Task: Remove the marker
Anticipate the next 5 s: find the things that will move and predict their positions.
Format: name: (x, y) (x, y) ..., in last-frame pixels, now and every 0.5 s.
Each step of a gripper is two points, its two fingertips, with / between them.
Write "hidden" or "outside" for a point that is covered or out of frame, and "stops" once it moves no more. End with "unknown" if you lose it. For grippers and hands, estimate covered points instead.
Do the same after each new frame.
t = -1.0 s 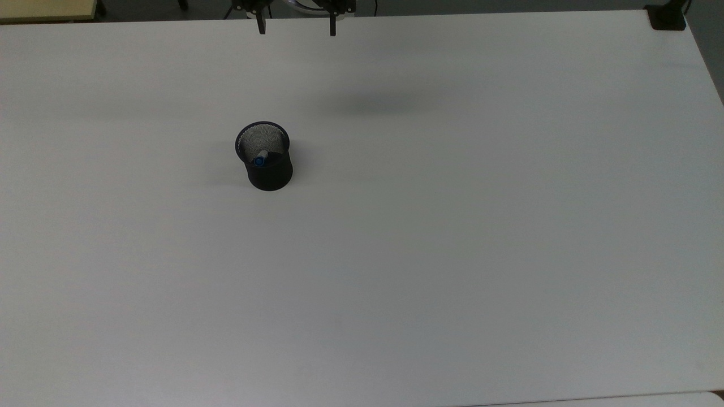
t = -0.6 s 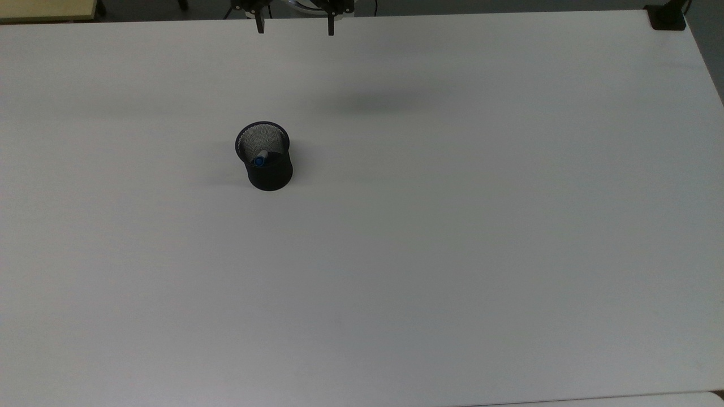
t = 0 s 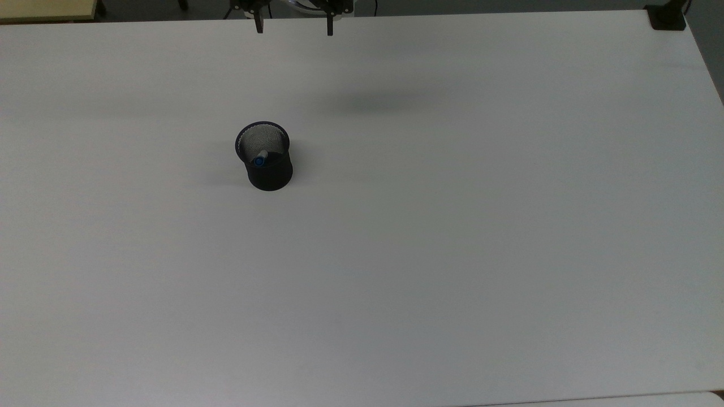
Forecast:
blue and white marker: (262, 159) (262, 159) (262, 159) (262, 159) (262, 159) (260, 159) (257, 154) (254, 113) (316, 104) (345, 147) (342, 173)
gripper: (264, 29)/(327, 31) (237, 30)/(300, 35) (209, 90)/(268, 93) (229, 147)/(278, 147) (246, 160)/(268, 160) (252, 161)/(263, 161) (248, 159)/(259, 159) (243, 108)/(255, 108) (311, 102)/(322, 102) (341, 147)/(352, 147) (328, 157)/(364, 156)

